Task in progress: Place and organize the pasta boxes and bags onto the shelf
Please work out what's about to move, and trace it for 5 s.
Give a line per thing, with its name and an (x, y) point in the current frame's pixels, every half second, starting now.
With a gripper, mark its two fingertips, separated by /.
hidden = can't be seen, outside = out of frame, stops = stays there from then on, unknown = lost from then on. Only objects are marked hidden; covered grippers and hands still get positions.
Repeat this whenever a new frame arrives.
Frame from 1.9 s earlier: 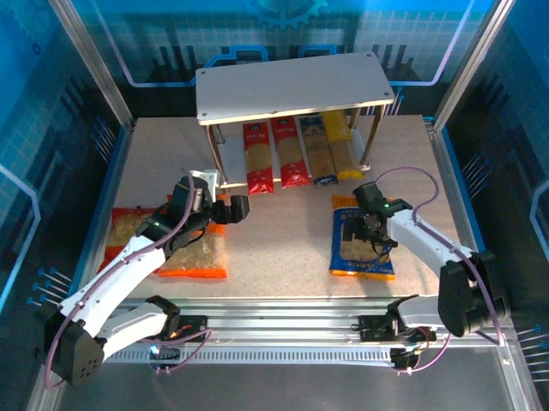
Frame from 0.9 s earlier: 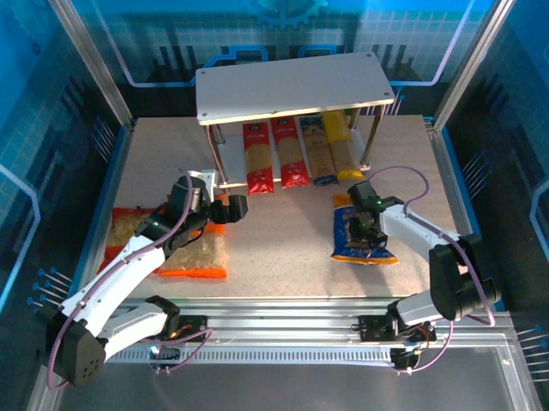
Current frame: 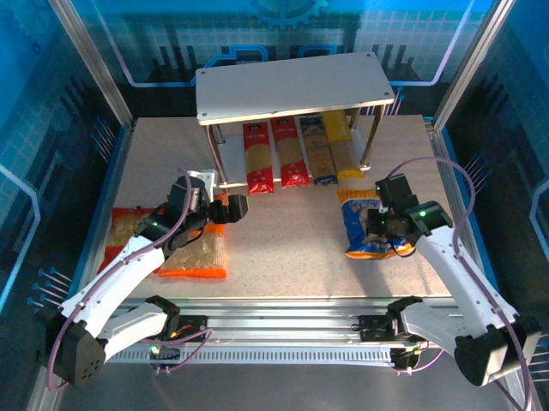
blue pasta bag: (376, 224) (377, 162) (379, 100) (374, 71) (365, 58) (357, 65) (354, 70) stops
robot's left gripper: (215, 201)/(243, 201) (216, 194)/(244, 194) (218, 190)/(247, 190) (219, 187)/(248, 187) (217, 186)/(246, 186) (216, 186)/(246, 186) (216, 186)/(245, 186) (214, 186)/(244, 186) stops
robot's right gripper: (377, 224)/(377, 224) (401, 168)/(401, 168) (390, 96)/(391, 96) (380, 58)/(380, 58) (367, 54)/(368, 54) (360, 59)/(362, 59) (347, 59)/(375, 65) (370, 74)/(399, 79) (373, 109)/(384, 114) (370, 103)/(376, 107) (352, 106)/(356, 109)

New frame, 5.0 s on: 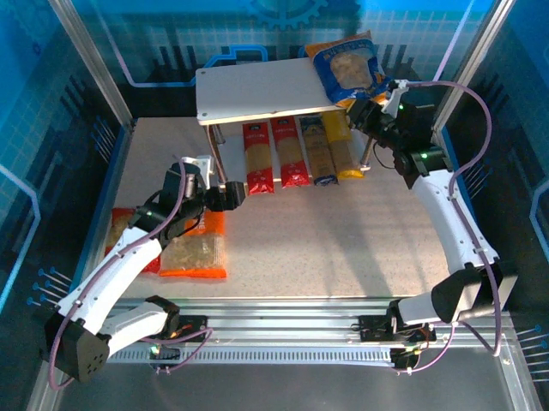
orange pasta bag: (195, 237) (195, 237) (195, 237) (195, 237) (195, 237) (195, 237) (194, 237) (213, 238) (253, 237) (284, 238) (293, 240)
robot's left gripper: (211, 188)/(240, 188) (208, 189)/(237, 188) (195, 205)/(225, 202) (160, 217)/(192, 205) (163, 214)/(194, 202) (163, 212)/(194, 201) (160, 208)/(191, 197) (162, 208)/(193, 197) (168, 210)/(199, 200) (168, 215)/(199, 205) (151, 225)/(181, 211)
robot's right gripper: (351, 106)/(356, 109) (343, 104)/(352, 110) (348, 129)/(367, 131) (276, 226)/(291, 222) (232, 259)/(249, 254) (215, 252)/(232, 248) (213, 254)/(222, 252) (236, 255)/(236, 255) (273, 251)/(274, 251) (309, 254)/(309, 254) (312, 243)/(338, 243)

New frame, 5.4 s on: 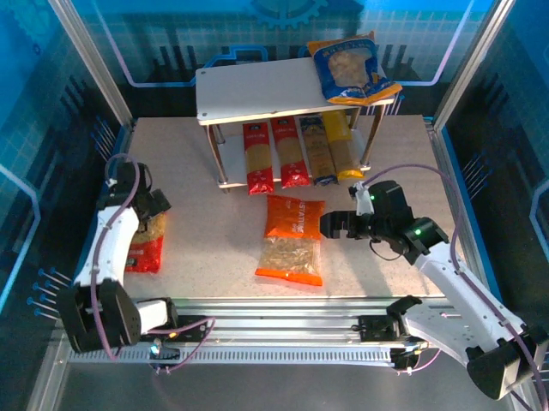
red short-pasta bag: (134, 240) (135, 239) (148, 235) (163, 230) (179, 226) (203, 231) (210, 237) stops
robot's left gripper: (128, 223)/(158, 206) (119, 237)/(149, 222) (130, 241)/(158, 228) (147, 235)/(160, 229) (183, 226)/(197, 220) (209, 228)/(224, 222) (208, 241)/(229, 232) (196, 228)/(222, 218) (189, 223)/(220, 218) stops
robot's right gripper: (322, 223)/(348, 221) (326, 217)/(351, 217) (332, 212)/(356, 214) (335, 211)/(359, 213) (335, 210)/(359, 212) (334, 210)/(358, 212) (331, 213)/(355, 214) (298, 241)/(326, 236) (270, 231)/(300, 224) (273, 238)/(304, 230) (276, 242)/(306, 237)

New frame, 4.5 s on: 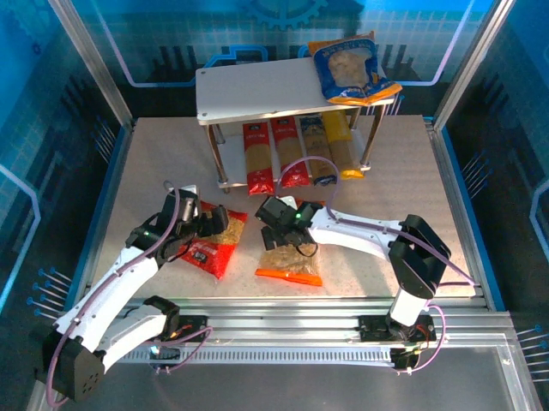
orange pasta bag: (293, 240) (293, 240) (294, 237) (300, 235) (314, 240) (318, 222) (311, 182) (295, 115) (292, 80) (291, 66) (291, 68)
robot's left gripper: (191, 221)/(221, 216) (191, 221)/(222, 217) (190, 222)/(220, 217) (193, 223)/(223, 218) (196, 217)/(226, 212) (198, 213)/(228, 209) (199, 210)/(229, 205) stops
robot's right gripper: (274, 238)/(304, 230) (276, 242)/(306, 237) (288, 239)/(304, 238) (299, 240)/(300, 240) (316, 241)/(317, 241) (323, 219)/(324, 219) (317, 173)/(318, 172) (298, 103)/(299, 102) (299, 71)/(301, 71) (295, 61)/(296, 60) (295, 62)/(296, 61)

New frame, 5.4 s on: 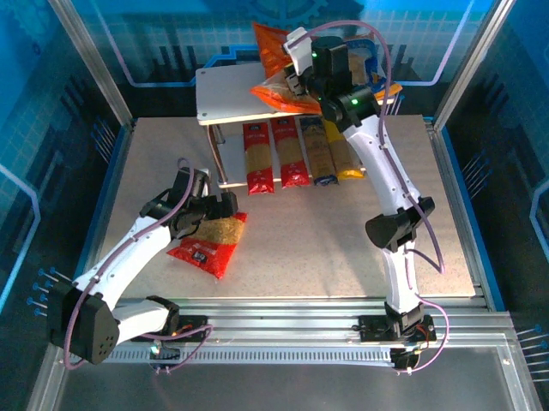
orange pasta bag: (291, 69) (287, 73) (284, 77) (282, 79) (283, 79) stops
robot's left gripper: (201, 207)/(231, 203) (201, 206)/(231, 202) (200, 206)/(230, 202) (200, 204)/(230, 200) (200, 204)/(230, 200) (200, 204)/(230, 200) (200, 204)/(229, 199) (199, 204)/(229, 199) (199, 205)/(229, 200) (196, 209)/(226, 204) (192, 214)/(222, 209)
robot's right gripper: (290, 67)/(295, 63) (276, 77)/(305, 62) (303, 89)/(327, 81) (299, 106)/(317, 103) (310, 104)/(312, 104) (322, 96)/(322, 96) (324, 75)/(333, 73) (280, 52)/(280, 52) (277, 74)/(278, 74) (271, 74)/(278, 73) (286, 44)/(295, 40)

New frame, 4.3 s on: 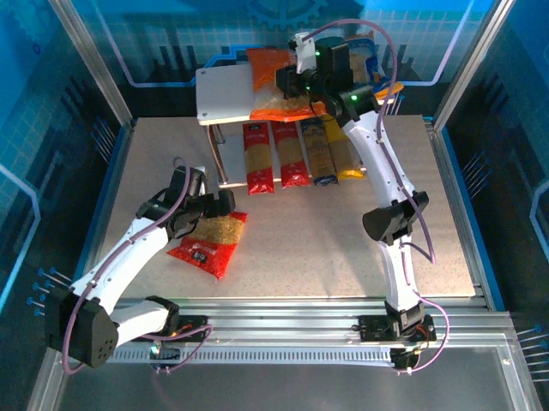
robot's left gripper: (198, 205)/(228, 200) (194, 211)/(224, 206) (191, 220)/(221, 214) (198, 235)/(228, 231) (196, 236)/(227, 234) (200, 237)/(230, 236) (201, 238)/(230, 237) (211, 238)/(227, 237) (214, 237)/(224, 236) (216, 238)/(216, 238) (214, 236)/(215, 236)
robot's right gripper: (276, 75)/(279, 75) (276, 58)/(283, 57) (322, 78)/(339, 67) (353, 139)/(373, 128) (345, 168)/(363, 160) (355, 176)/(375, 169) (356, 175)/(376, 168) (360, 174)/(382, 169) stops

